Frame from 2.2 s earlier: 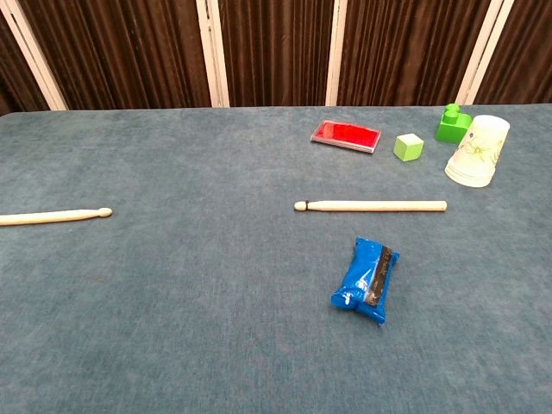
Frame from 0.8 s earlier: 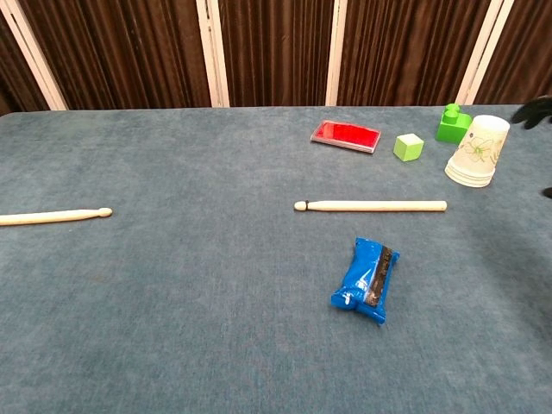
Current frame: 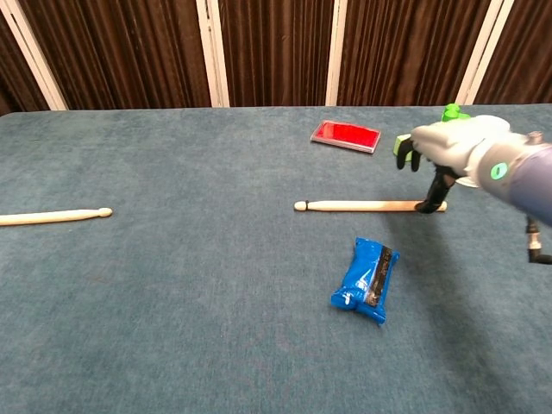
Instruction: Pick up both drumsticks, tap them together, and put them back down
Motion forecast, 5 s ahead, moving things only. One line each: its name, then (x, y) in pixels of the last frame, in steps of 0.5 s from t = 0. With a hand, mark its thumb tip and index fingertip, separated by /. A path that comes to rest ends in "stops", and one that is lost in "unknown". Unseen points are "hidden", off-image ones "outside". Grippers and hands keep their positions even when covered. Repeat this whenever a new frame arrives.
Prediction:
wooden drumstick with black ring: (371, 206) (371, 206) (371, 206) (371, 206) (371, 207) (371, 208) (369, 207) (364, 194) (349, 163) (404, 69) (461, 18)
right robot hand: (418, 208)/(400, 166) (401, 216)/(389, 182) (403, 213)/(397, 189) (399, 215)/(395, 195) (393, 216)/(391, 200) (392, 217)/(391, 202) (389, 218)/(388, 202) (382, 207)/(381, 190) (370, 179)/(368, 160) (430, 94)/(433, 73) (472, 38)/(484, 18)

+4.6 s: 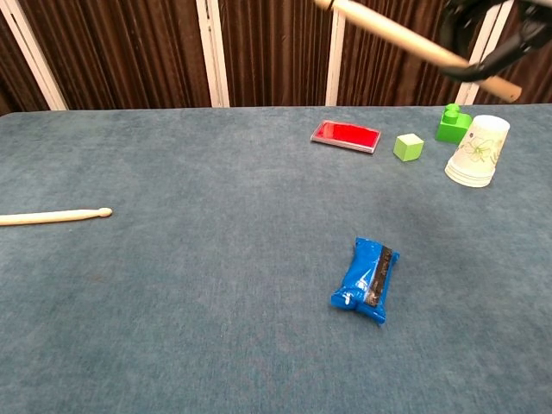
wooden drumstick with black ring: (418, 46) (477, 9) hidden hidden hidden hidden hidden hidden hidden hidden hidden
plain wooden drumstick: (39, 218) (39, 218) (39, 218) (39, 218) (39, 218) (38, 220) (38, 223) (36, 223) (33, 220) (31, 216) (35, 172)
left robot hand: outside outside outside (0, 226)/(4, 197) (1, 236)/(12, 210) (5, 237)/(15, 216) (5, 236)/(14, 220) (2, 236)/(8, 221) (1, 232)/(3, 217) (0, 226)/(0, 210) (20, 185)/(17, 167)
right robot hand: (443, 71)/(449, 50) (483, 27)/(497, 7) outside outside outside outside outside outside outside outside outside

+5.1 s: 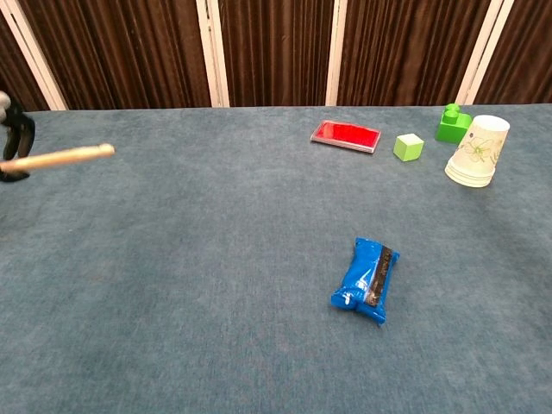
wooden drumstick with black ring: hidden hidden (466, 3) (378, 4) (375, 4) (362, 5) (340, 6) (320, 11) (330, 6) (317, 8) (337, 8)
plain wooden drumstick: (36, 162) (57, 78) (123, 52) (170, 51) (190, 37) (219, 38) (238, 35) (253, 36) (244, 39) (255, 37) (244, 38)
left robot hand: (25, 175)/(22, 157) (51, 110)/(32, 95) (121, 86)/(102, 68) (166, 83)/(149, 65) (188, 66)/(173, 47) (220, 63)/(207, 40) (240, 61)/(226, 38) (254, 62)/(240, 39) (246, 64)/(233, 41) (256, 63)/(243, 39) (242, 66)/(230, 41)
right robot hand: outside outside outside (370, 8)/(382, 0) (358, 2)/(370, 0) (346, 5)/(358, 0) (342, 18)/(357, 5) (340, 34)/(356, 16) (345, 27)/(362, 9) (334, 30)/(351, 13) (352, 31)/(370, 11)

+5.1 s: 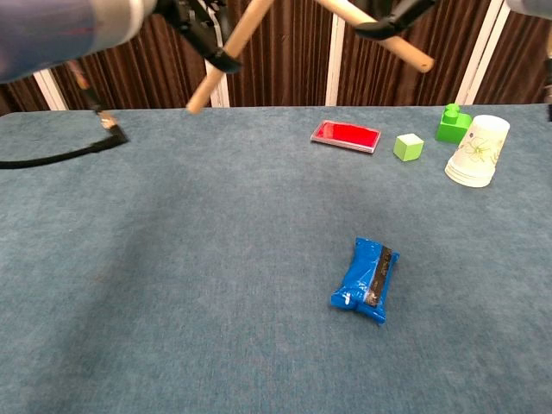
wooden drumstick with black ring: (342, 8) (436, 31) (461, 92) (466, 102) (466, 106) (438, 137) (401, 185) (391, 207) (401, 206) (404, 197) (406, 211)
plain wooden drumstick: (241, 38) (115, 91) (23, 177) (55, 210) (71, 204) (79, 194) stops
left robot hand: (238, 66)/(226, 41) (102, 121)/(85, 103) (20, 191)/(16, 173) (38, 222)/(38, 205) (42, 199)/(47, 178) (37, 165)/(37, 138) outside outside outside outside outside
right robot hand: (358, 30)/(375, 10) (463, 59)/(477, 40) (481, 113)/(485, 95) (486, 122)/(488, 104) (487, 126)/(489, 107) (459, 154)/(458, 135) (422, 195)/(417, 178) (413, 215)/(406, 200) (423, 215)/(417, 198) (437, 191)/(411, 165) (471, 178)/(470, 108)

